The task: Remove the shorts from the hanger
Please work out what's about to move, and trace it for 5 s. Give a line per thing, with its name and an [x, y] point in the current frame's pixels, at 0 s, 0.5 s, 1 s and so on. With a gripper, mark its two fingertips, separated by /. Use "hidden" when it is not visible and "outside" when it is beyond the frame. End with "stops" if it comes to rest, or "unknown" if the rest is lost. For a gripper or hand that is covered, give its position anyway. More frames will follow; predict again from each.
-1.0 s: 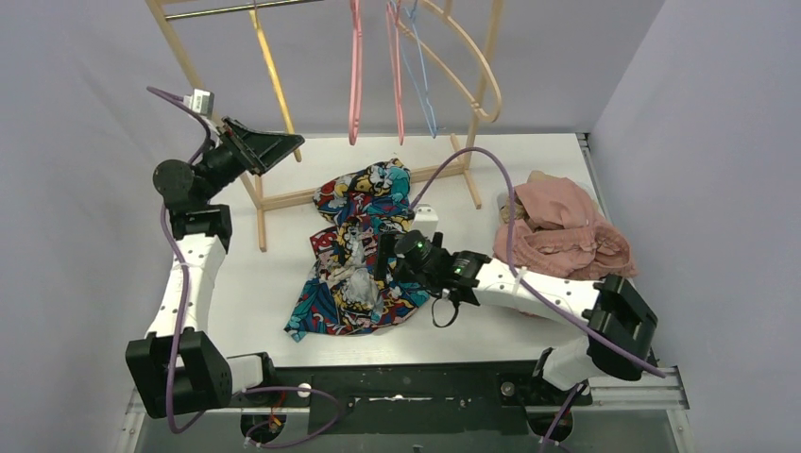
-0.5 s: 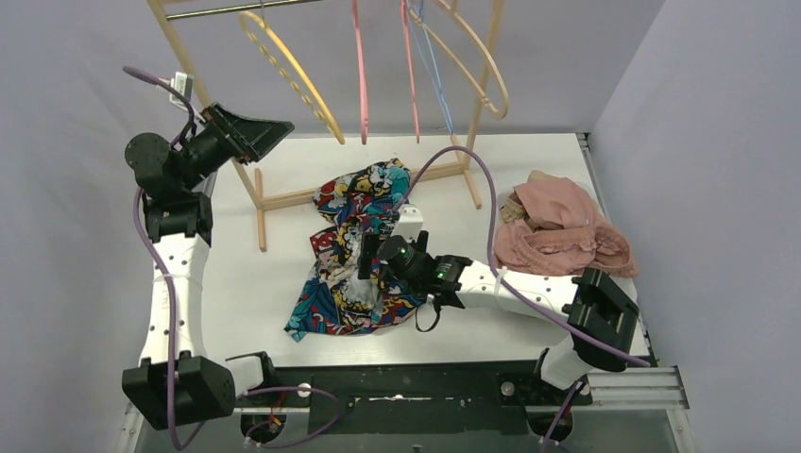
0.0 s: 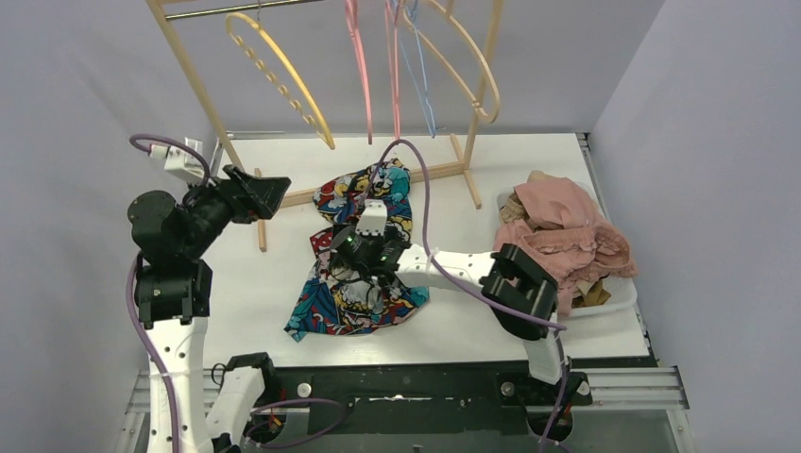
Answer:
colorful patterned shorts: [359, 257] [380, 265] [403, 273] [438, 269] [488, 267] [452, 300] [452, 300] [459, 283] [529, 195] [552, 230] [555, 232]
robot's left gripper: [262, 180]/[287, 178] [258, 220]/[283, 210] [271, 250]/[295, 239] [279, 258]/[302, 248] [284, 258]/[307, 249] [284, 258]/[307, 249] [285, 258]/[308, 250] [285, 258]/[308, 250] [286, 259]/[309, 251] [286, 259]/[309, 251] [270, 261]/[295, 247]
robot's right gripper: [338, 250]/[373, 252] [367, 257]/[377, 258] [413, 266]/[414, 267] [498, 189]/[499, 189] [429, 235]/[430, 235] [438, 295]/[460, 296] [424, 305]/[459, 303] [438, 288]/[441, 288] [559, 178]/[562, 180] [589, 236]/[592, 237] [586, 209]/[621, 236]

